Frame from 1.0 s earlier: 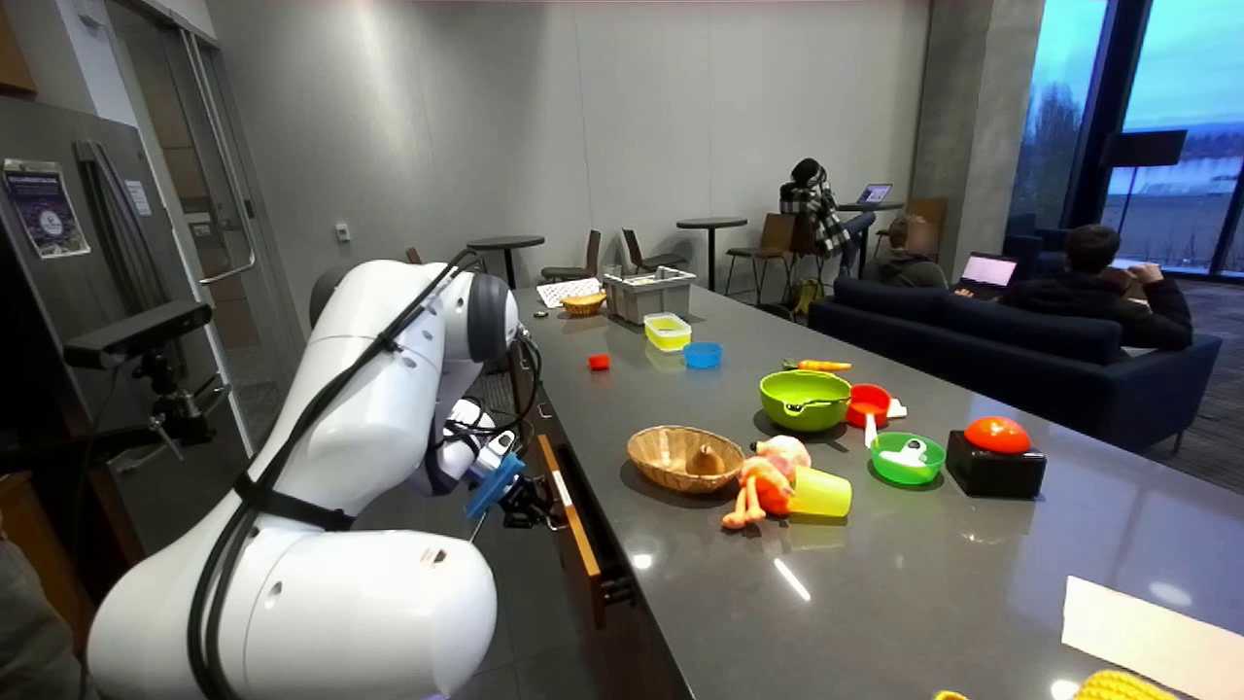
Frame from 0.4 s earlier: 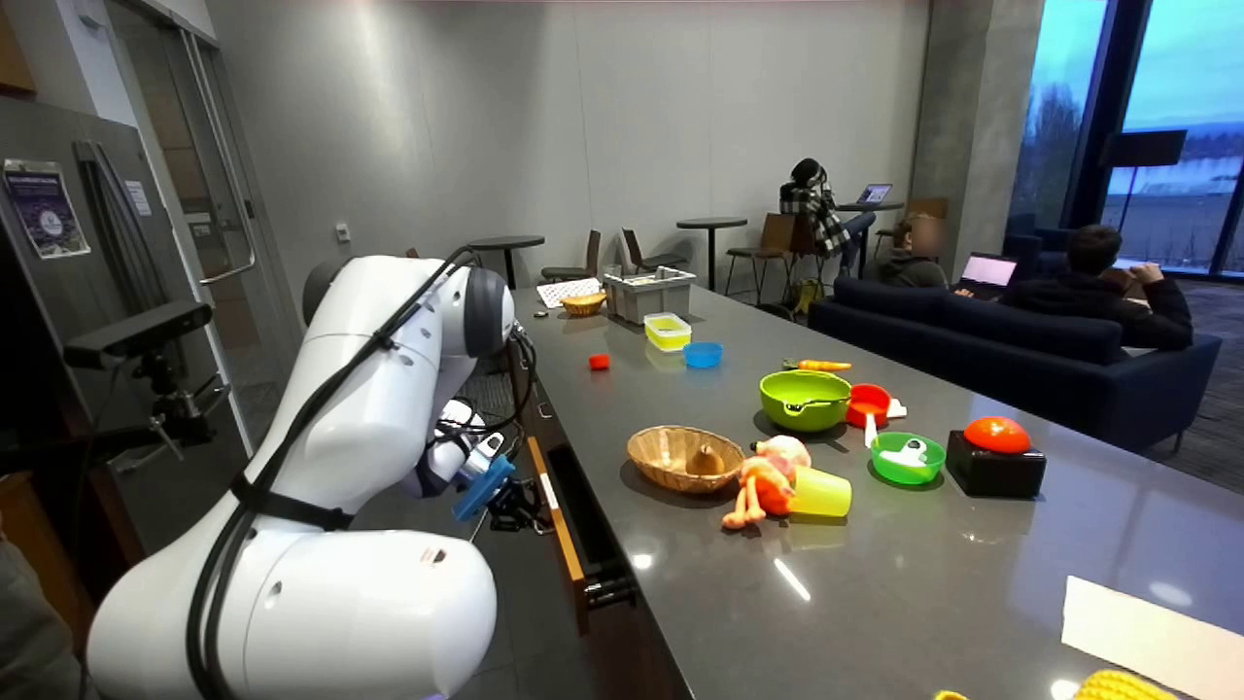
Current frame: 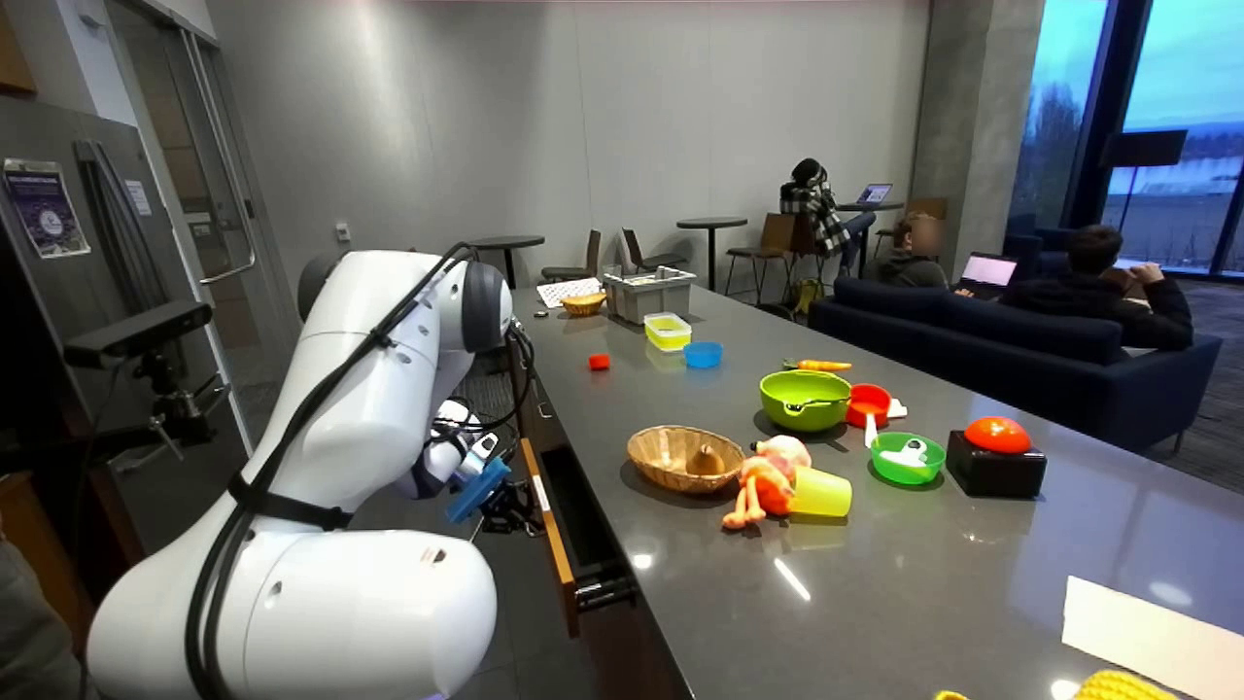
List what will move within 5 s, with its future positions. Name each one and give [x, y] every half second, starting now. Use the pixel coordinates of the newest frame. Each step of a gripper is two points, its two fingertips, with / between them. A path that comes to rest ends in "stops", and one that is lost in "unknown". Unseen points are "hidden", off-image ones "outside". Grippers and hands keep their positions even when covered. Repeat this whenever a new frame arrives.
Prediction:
wooden-front drawer: [570, 529] [563, 531] [560, 533] [557, 534] stops
gripper: [538, 531]/[537, 533] [524, 536]/[522, 537] [516, 538]/[515, 539] [512, 538]/[510, 540] [502, 540]/[500, 541] [494, 541]/[493, 543] [492, 541]/[490, 543] [491, 542]/[476, 555] [491, 542]/[458, 568] [493, 543]/[457, 568] [501, 544]/[467, 572]

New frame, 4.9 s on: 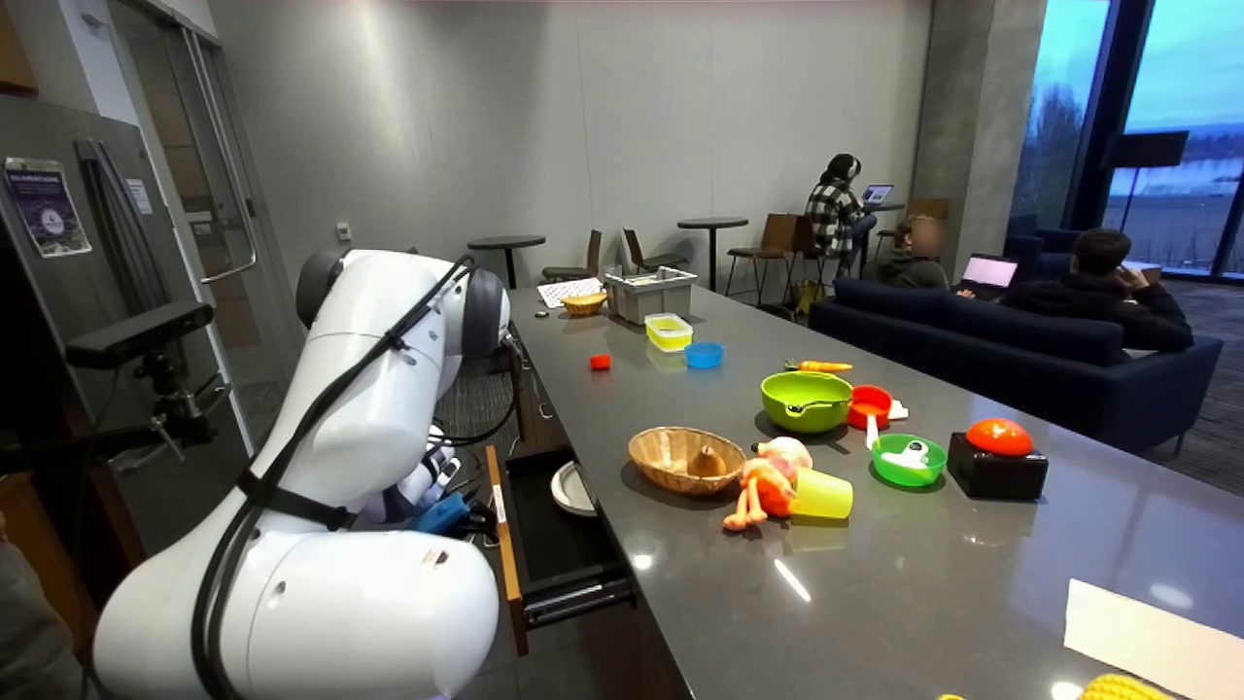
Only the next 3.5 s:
gripper: [497, 544]/[461, 569] [505, 543]/[473, 573] [505, 543]/[473, 572] [510, 521]/[476, 550] [520, 480]/[487, 510] [518, 478]/[482, 507] [525, 450]/[485, 475] [561, 403]/[515, 417]

